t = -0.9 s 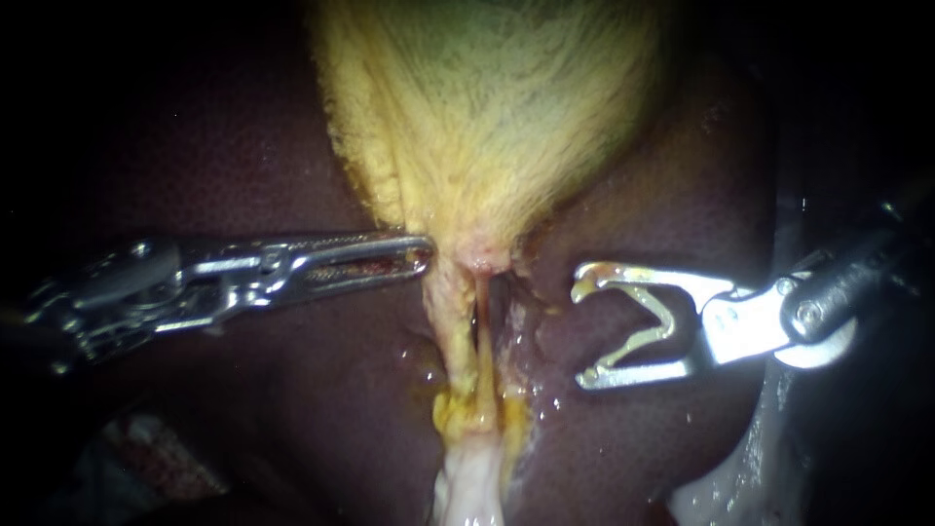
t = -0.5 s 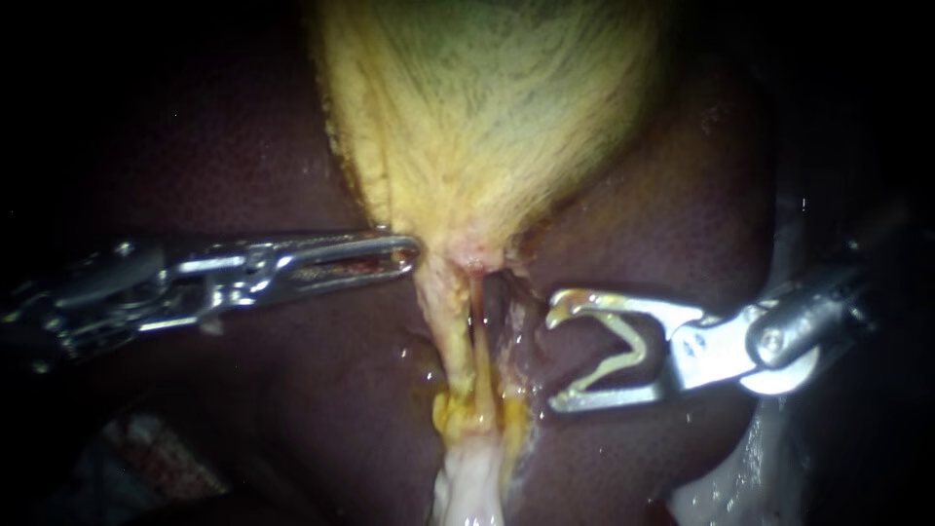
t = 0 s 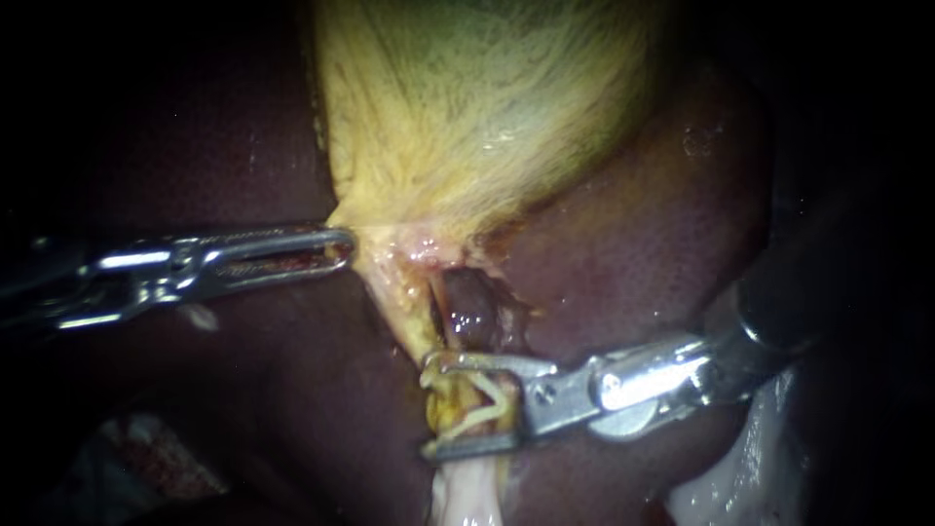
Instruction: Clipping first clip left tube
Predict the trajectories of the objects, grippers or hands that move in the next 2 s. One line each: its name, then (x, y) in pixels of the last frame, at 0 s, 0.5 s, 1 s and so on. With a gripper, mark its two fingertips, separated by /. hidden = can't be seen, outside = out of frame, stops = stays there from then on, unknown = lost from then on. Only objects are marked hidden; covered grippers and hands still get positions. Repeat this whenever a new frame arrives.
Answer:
white surgical clip: (467, 405) (478, 378) (463, 383) (448, 389) (440, 392)
left gripper: (356, 243)/(354, 256) (351, 244)/(348, 259) (364, 243)/(361, 258) (376, 242)/(374, 258) (384, 241)/(381, 257)
right gripper: (427, 361)/(424, 451) (440, 342)/(438, 425) (426, 358)/(423, 418) (413, 375)/(408, 411) (405, 384)/(399, 406)

